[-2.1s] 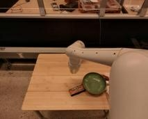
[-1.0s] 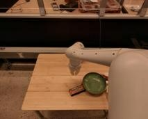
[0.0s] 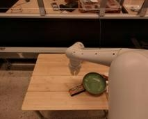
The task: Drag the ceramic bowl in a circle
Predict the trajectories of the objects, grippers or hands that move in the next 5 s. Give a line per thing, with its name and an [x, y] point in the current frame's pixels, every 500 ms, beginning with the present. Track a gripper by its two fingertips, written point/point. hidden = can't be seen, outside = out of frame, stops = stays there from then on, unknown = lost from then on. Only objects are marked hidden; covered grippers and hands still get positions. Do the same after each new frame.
green ceramic bowl: [95, 84] [95, 84] [95, 84] [95, 84] [95, 84] [94, 83] [93, 81] [85, 75] [73, 74] [70, 79] [79, 85]
orange and black box: [77, 90] [77, 90] [77, 90] [77, 90] [77, 90] [77, 90] [76, 90] [76, 90] [76, 90] [79, 92] [87, 97]
robot's right gripper: [77, 74]/[70, 75] [77, 74]/[70, 75] [81, 75]/[74, 75] [90, 75]/[76, 75] [90, 78]/[75, 78] [84, 81]/[77, 81] [83, 79]/[79, 78] [76, 73]/[72, 73] [62, 73]/[59, 73] [56, 81]/[52, 82] [65, 90]/[61, 91]

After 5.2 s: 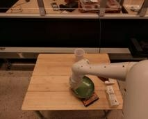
green ceramic bowl: [83, 88] [77, 82] [72, 77] [66, 80] [72, 88] [84, 87] [87, 79] [76, 76] [71, 77] [79, 80] [87, 83]
orange and black box: [90, 99] [90, 100] [91, 100] [91, 100] [91, 100] [92, 100] [93, 101] [93, 101] [94, 101] [94, 101] [95, 102]
robot's right gripper: [72, 89]/[68, 89] [76, 80]/[72, 81] [65, 75]/[61, 76] [55, 83]/[51, 85] [61, 93]/[57, 95] [76, 91]/[72, 92] [80, 79]/[76, 80] [65, 76]/[62, 77] [56, 83]/[52, 85] [65, 97]/[61, 99] [78, 90]/[74, 91]

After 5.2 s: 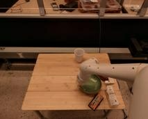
green ceramic bowl: [90, 84] [82, 77] [72, 75] [71, 81] [83, 85] [90, 85] [78, 75] [66, 80] [70, 90] [88, 95] [87, 84]
orange and black box: [96, 102] [96, 102] [96, 102] [96, 102] [96, 102] [96, 102] [96, 102] [96, 102] [96, 102] [98, 103] [99, 103]
robot's right gripper: [80, 84]/[76, 85] [73, 79]/[70, 80] [62, 74]/[58, 76] [59, 86]/[55, 89] [72, 93]/[68, 95] [79, 86]/[75, 87] [69, 76]/[65, 77] [56, 80]/[52, 82] [59, 94]/[55, 96] [76, 95]/[72, 97] [77, 84]/[73, 85]

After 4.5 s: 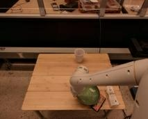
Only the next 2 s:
green ceramic bowl: [88, 95] [87, 84] [77, 77] [71, 76] [67, 79]
robot's right gripper: [76, 95]/[72, 97] [77, 84]/[73, 85] [68, 78]/[65, 79] [59, 76]/[55, 78] [57, 83]/[54, 86]

